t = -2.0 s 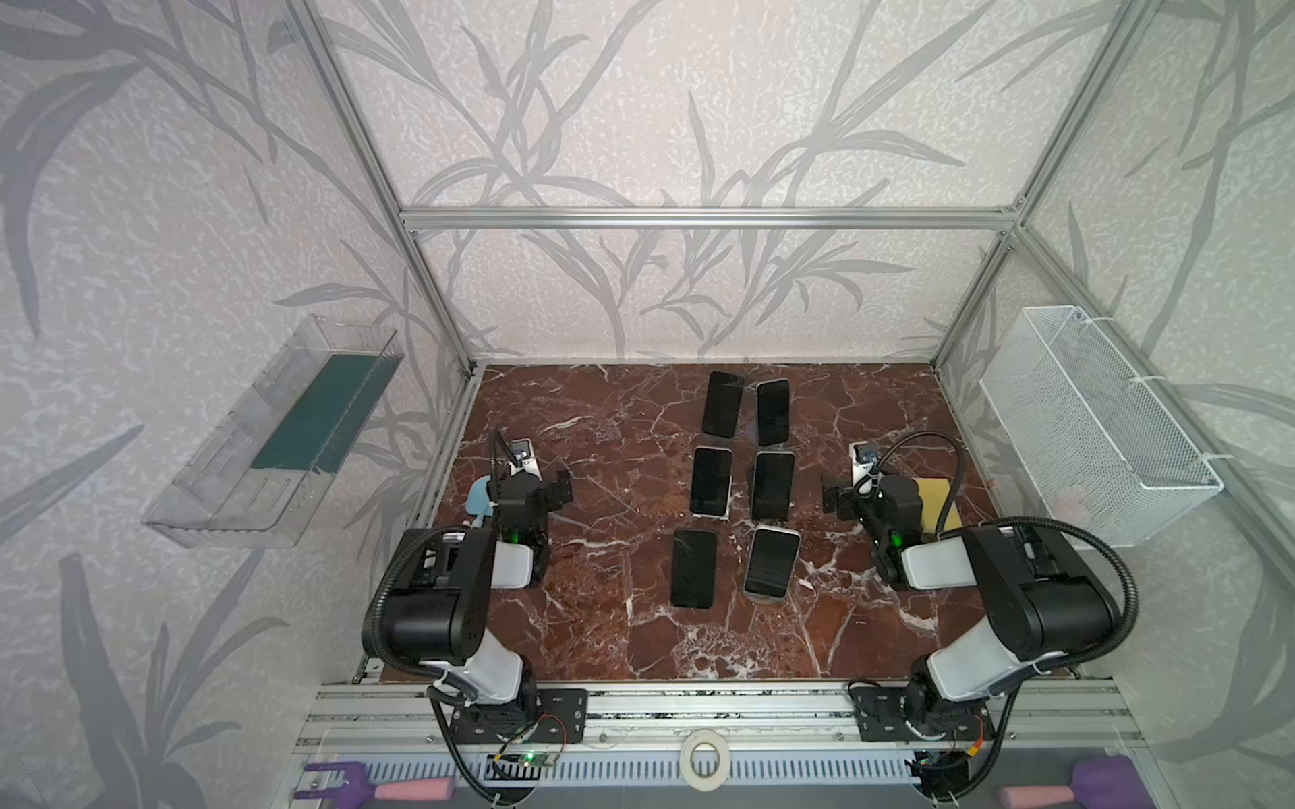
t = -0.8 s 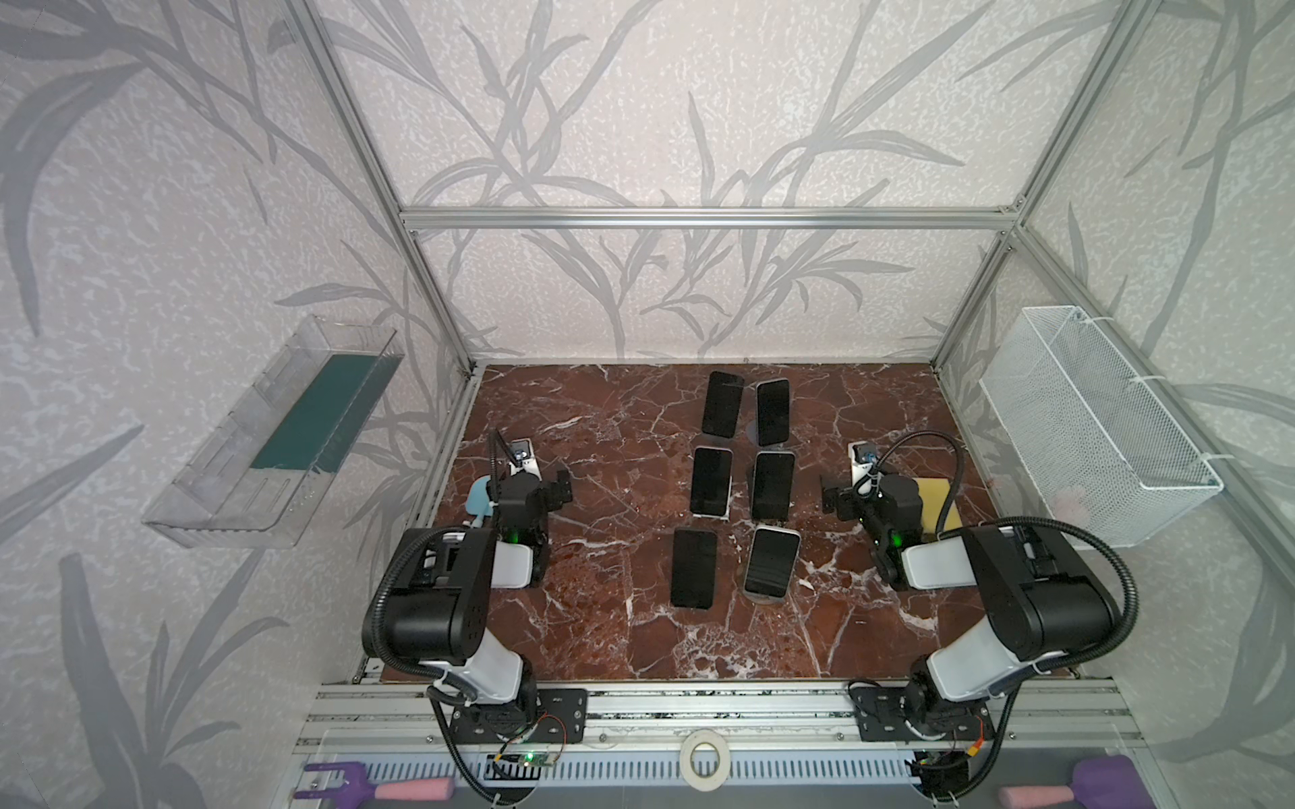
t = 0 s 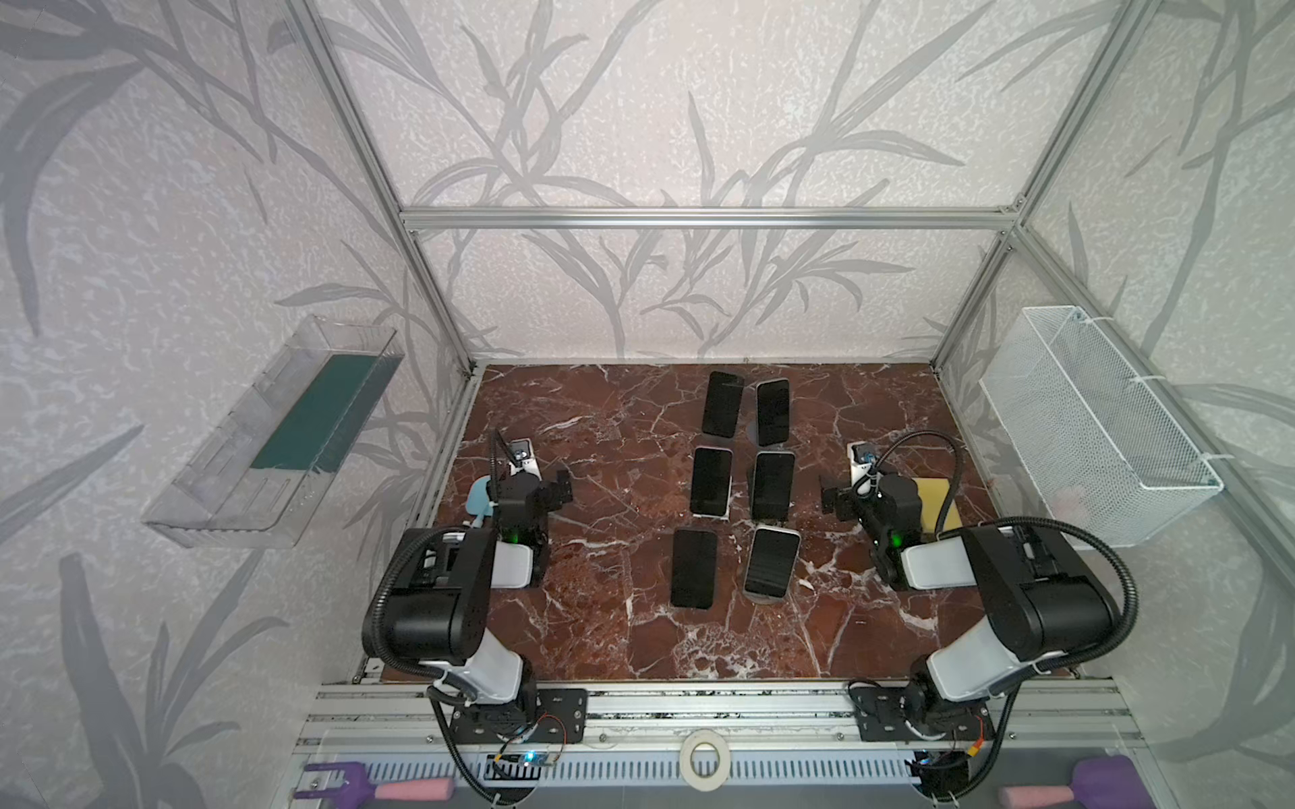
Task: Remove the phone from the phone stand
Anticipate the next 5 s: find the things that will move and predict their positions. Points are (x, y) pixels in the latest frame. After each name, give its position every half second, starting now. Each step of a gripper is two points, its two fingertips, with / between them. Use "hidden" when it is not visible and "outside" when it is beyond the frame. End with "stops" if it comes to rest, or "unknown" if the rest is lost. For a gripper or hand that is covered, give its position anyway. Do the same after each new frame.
robot's left gripper: (509, 472)/(558, 465) (508, 472)/(556, 465) (494, 422)/(547, 416) (452, 435)/(494, 396) (518, 428)/(553, 400) (583, 484)/(623, 471) (638, 566)/(690, 571) (658, 565)/(713, 584) (665, 558)/(721, 569) (670, 557)/(725, 564) (671, 551)/(725, 559)
robot's right gripper: (822, 472)/(868, 463) (826, 471)/(871, 464) (835, 440)/(883, 437) (908, 403)/(940, 438) (892, 435)/(919, 468) (869, 445)/(904, 469) (860, 462)/(892, 488) (860, 461)/(893, 486) (866, 458)/(900, 484) stops

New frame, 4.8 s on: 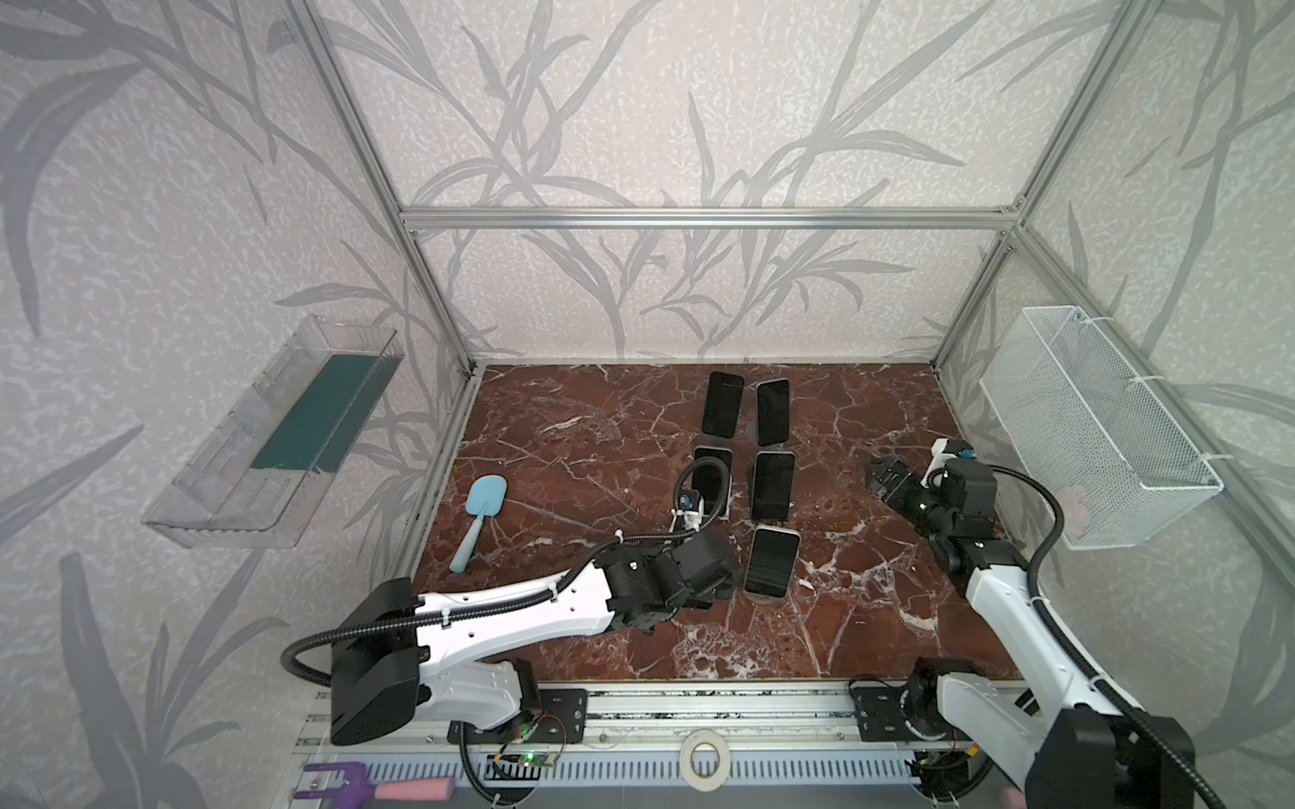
black phone: (694, 568) (694, 568) (694, 568) hidden hidden hidden hidden hidden hidden (599, 427) (607, 431)
robot's left gripper: (674, 553)/(729, 562) (672, 549)/(727, 557) (675, 541)/(725, 549) (676, 540)/(719, 547) (678, 539)/(716, 546) (675, 531)/(714, 538) (655, 495)/(696, 503) (609, 443)/(649, 446) (588, 419)/(623, 416) (581, 401)/(613, 395) (595, 413)/(625, 409)
robot's right gripper: (868, 458)/(903, 484) (869, 458)/(903, 484) (868, 459)/(903, 484) (869, 459)/(904, 485) (870, 459)/(905, 485) (872, 459)/(907, 485) (872, 458)/(907, 484) (872, 457)/(906, 481) (846, 473)/(878, 496) stops

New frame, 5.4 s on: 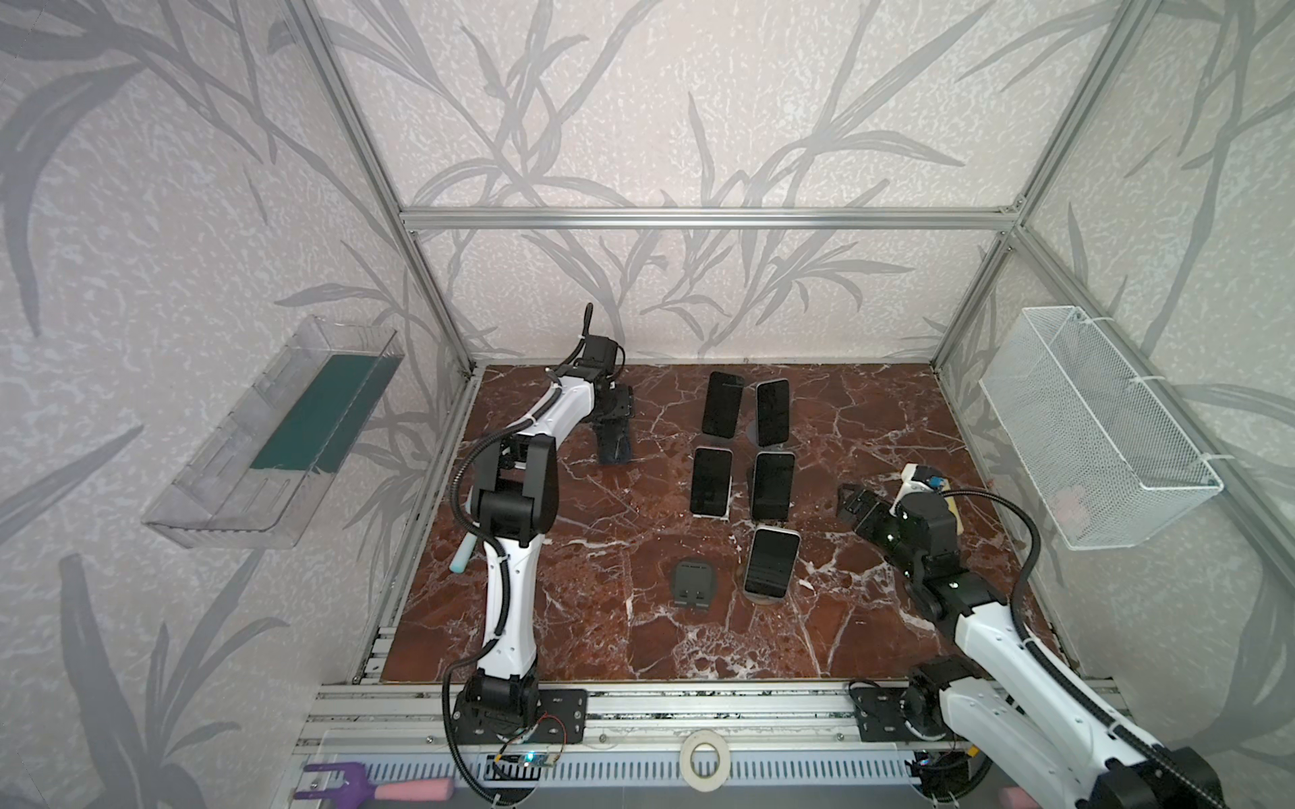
robot's left gripper: (603, 411)/(632, 408) (616, 419)/(644, 417) (622, 423)/(650, 423) (622, 422)/(649, 422) (622, 424)/(650, 424) (622, 424)/(650, 424) (617, 425)/(647, 426) (614, 425)/(644, 426) (612, 424)/(644, 426) (612, 419)/(646, 421) (617, 361)/(656, 358)

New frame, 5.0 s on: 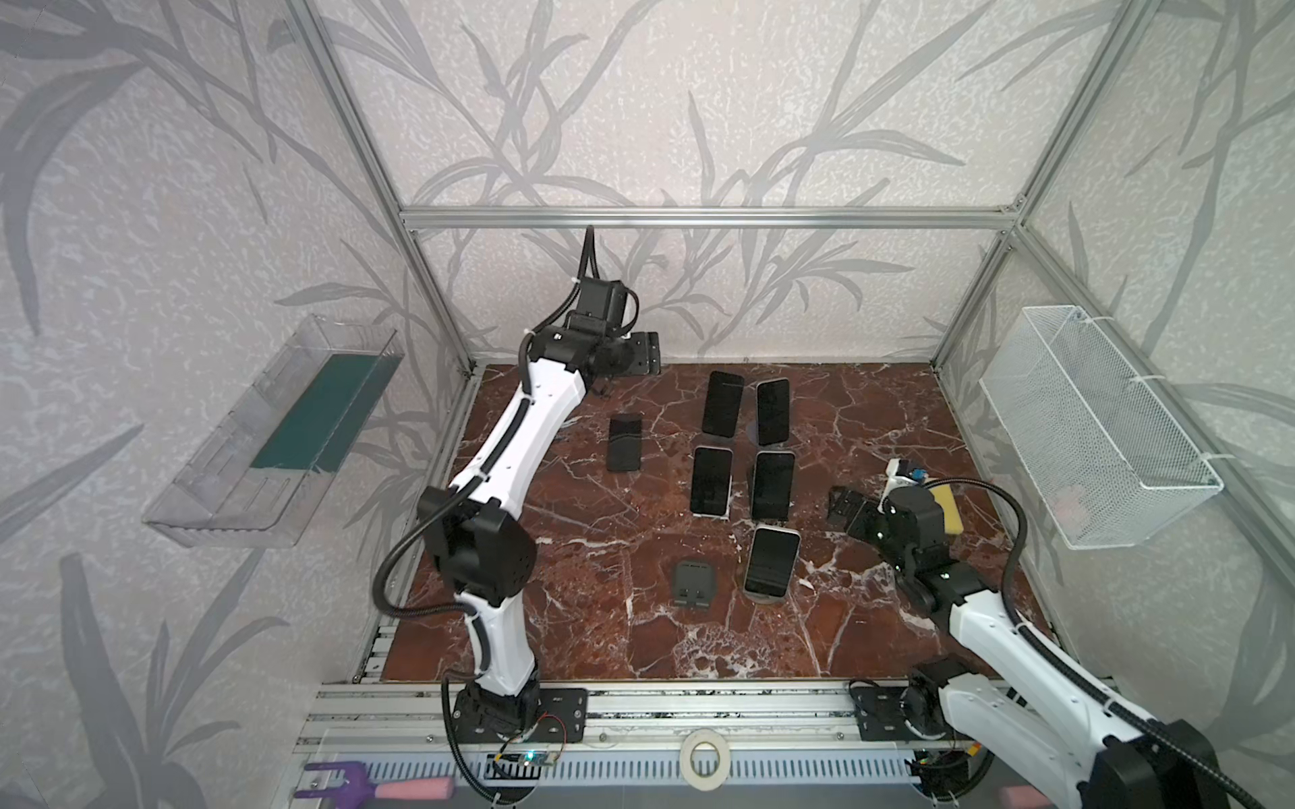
robot's left gripper: (619, 357)/(658, 354) (572, 412)/(616, 402) (573, 407)/(615, 393) (572, 407)/(613, 394) (557, 408)/(599, 393) (562, 409)/(602, 394) (569, 410)/(609, 396) stops
robot's right gripper: (832, 486)/(874, 503) (868, 481)/(910, 496) (843, 508)/(882, 518) (707, 530)/(763, 509) (640, 558)/(700, 539) (653, 567)/(709, 561) (662, 571)/(713, 570) (659, 571)/(695, 568) (655, 573)/(701, 565) (663, 586)/(705, 571) (653, 590)/(695, 569)

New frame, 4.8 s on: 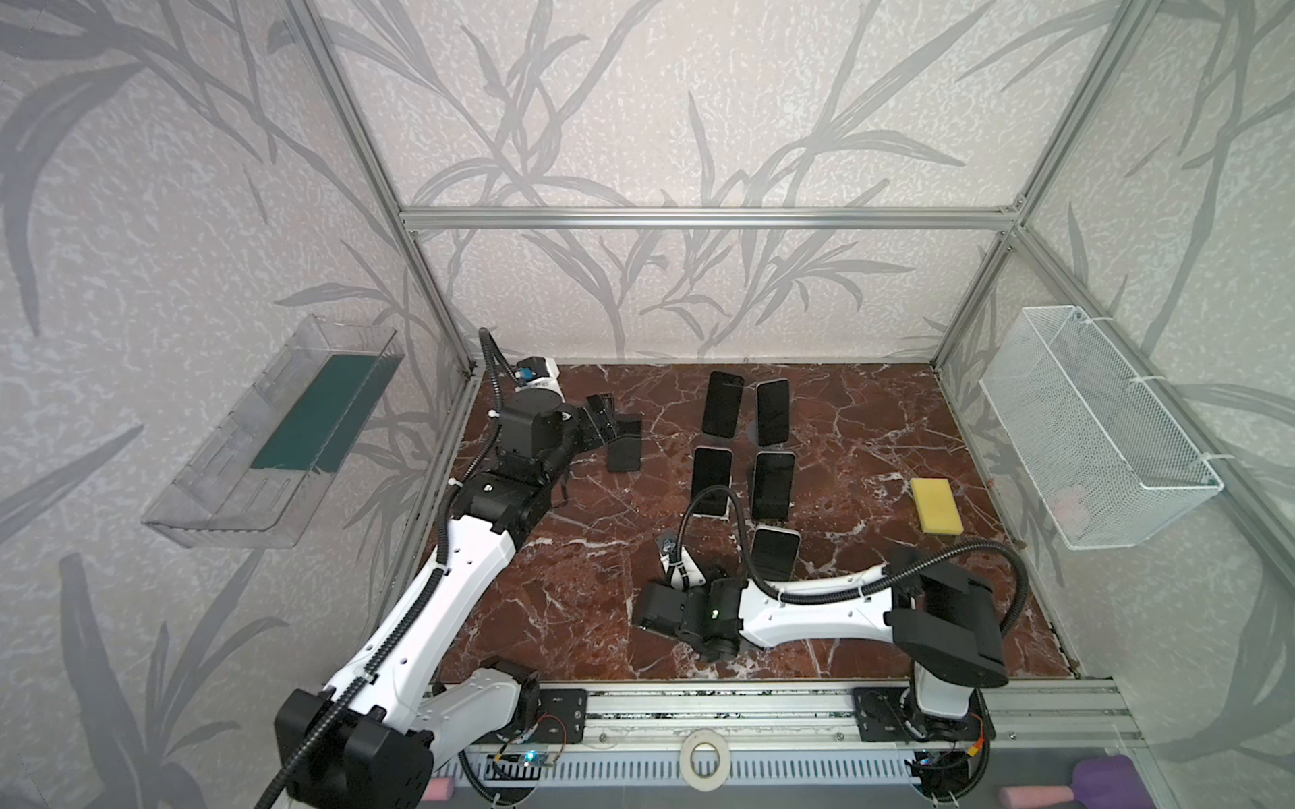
dark grey phone stand: hidden hidden hidden hidden hidden hidden hidden (853, 375) (847, 395) (847, 408) (852, 413)
robot's right gripper: (661, 590)/(702, 569) (652, 582)/(696, 567) (659, 576)/(688, 567) (648, 581)/(677, 567) (641, 549)/(672, 532) (676, 456)/(711, 442) (800, 357)/(835, 357) (851, 352)/(881, 357) (843, 381)/(869, 385) stops

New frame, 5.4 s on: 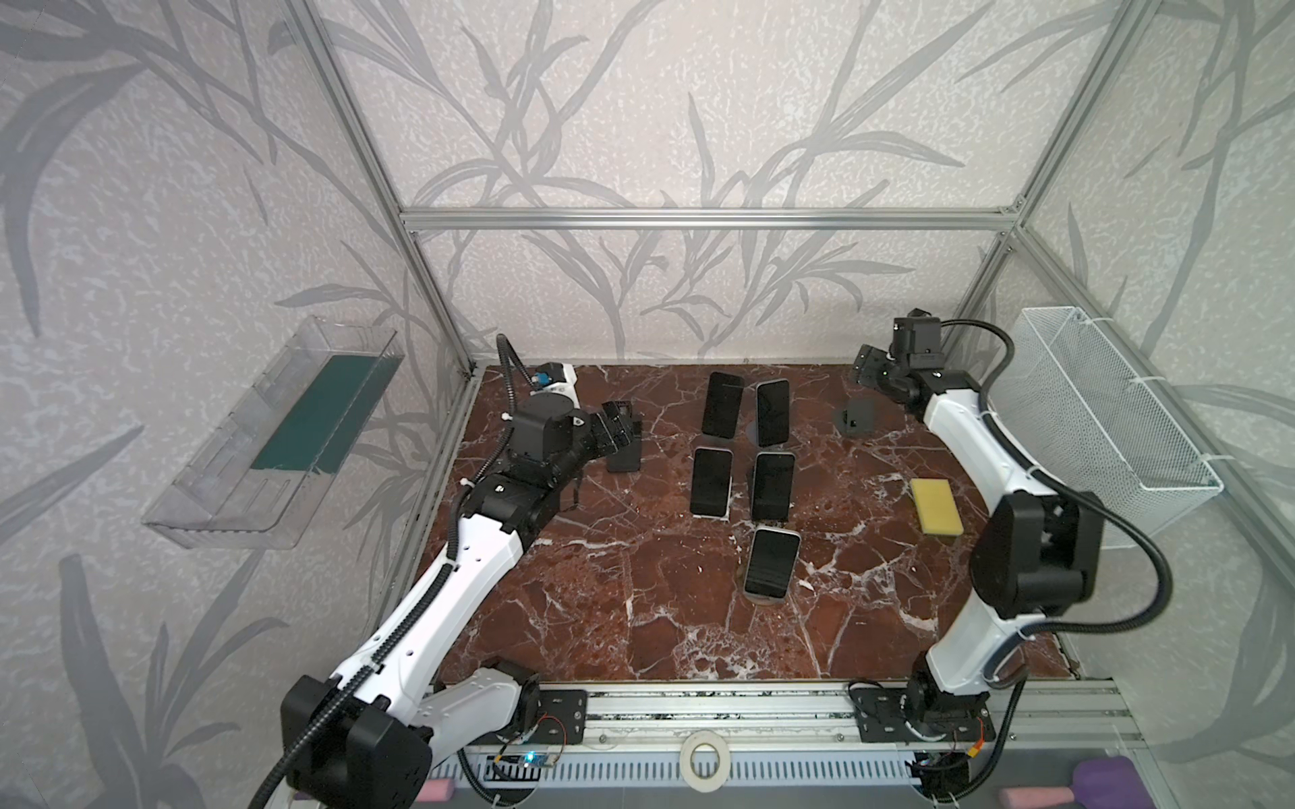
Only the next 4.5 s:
robot's left gripper: (594, 416)/(631, 404) (613, 412)/(648, 402) (628, 425)/(662, 415) (675, 457)/(721, 464) (714, 537)/(769, 558) (748, 548)/(808, 565) (754, 556)/(812, 573) (753, 549)/(811, 565) (750, 540)/(807, 553) (748, 542)/(803, 558)
robot's right gripper: (856, 357)/(894, 372) (835, 452)/(868, 470) (838, 441)/(868, 457) (832, 465)/(864, 478) (846, 478)/(881, 497) (857, 476)/(893, 496) (852, 480)/(894, 504) stops

